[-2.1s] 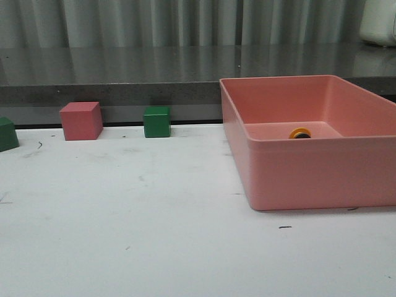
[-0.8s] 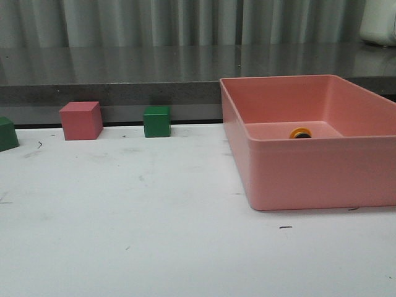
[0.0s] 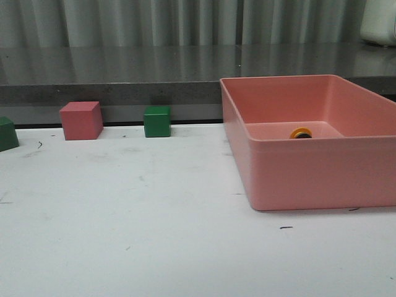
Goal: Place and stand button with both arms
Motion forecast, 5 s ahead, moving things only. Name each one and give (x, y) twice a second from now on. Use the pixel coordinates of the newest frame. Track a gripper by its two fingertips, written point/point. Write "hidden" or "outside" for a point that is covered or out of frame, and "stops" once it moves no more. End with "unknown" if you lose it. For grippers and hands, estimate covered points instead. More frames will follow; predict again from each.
yellow-capped push button: (306, 146) (306, 146) (306, 146) (306, 146) (306, 146) (306, 146) (306, 146) (308, 146) (305, 96) (247, 22) (115, 58)
robot's right gripper: outside outside outside (354, 52)/outside (294, 99)/(337, 104) (292, 152)/(333, 154) (293, 157)/(322, 159) (296, 156)/(320, 158) (300, 97)/(324, 100) (237, 20)/(264, 26) (60, 65)/(98, 73)

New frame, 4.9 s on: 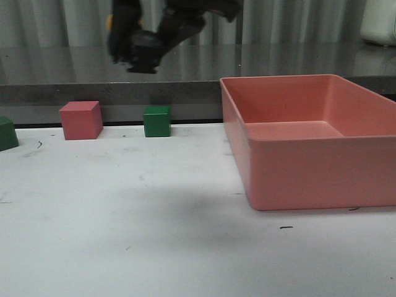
yellow-capped push button: (135, 43) (80, 107) (110, 160) (115, 178) stops
robot's right gripper: (104, 56)/(138, 64) (63, 118)/(97, 122) (92, 177)/(121, 179) (96, 188)/(129, 191) (86, 172)/(131, 176) (107, 154)/(112, 154) (150, 102)/(150, 102) (252, 44)/(252, 44) outside outside outside

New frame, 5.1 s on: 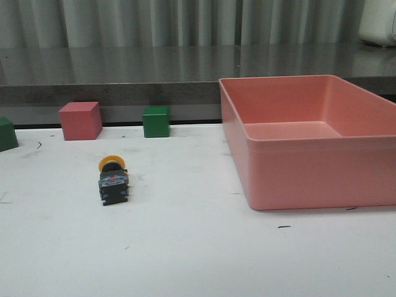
yellow-capped push button: (114, 180) (114, 180) (114, 180) (114, 180) (114, 180) (114, 180) (112, 180) (105, 181) (95, 136) (78, 86) (75, 89)
robot's left gripper: outside outside outside/(33, 30) (65, 123)/(122, 118) (89, 165)/(143, 160) (90, 193)/(142, 184) (95, 196)/(139, 188) (102, 197)/(127, 192) (91, 151)/(115, 150) (76, 88)/(100, 87) (88, 87)/(110, 87)

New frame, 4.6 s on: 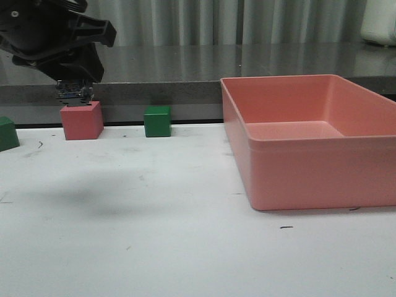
yellow-capped push button: (75, 78) (75, 91) (72, 110) (64, 147) (63, 165) (63, 169) (62, 176) stops
robot's left gripper: (75, 85)/(99, 84) (83, 86)/(105, 85) (82, 122)/(102, 124) (73, 166)/(93, 167) (74, 177)/(94, 179) (75, 184)/(96, 187) (72, 198)/(101, 203) (65, 191)/(99, 196) (51, 119)/(87, 123) (4, 29)/(22, 31) outside

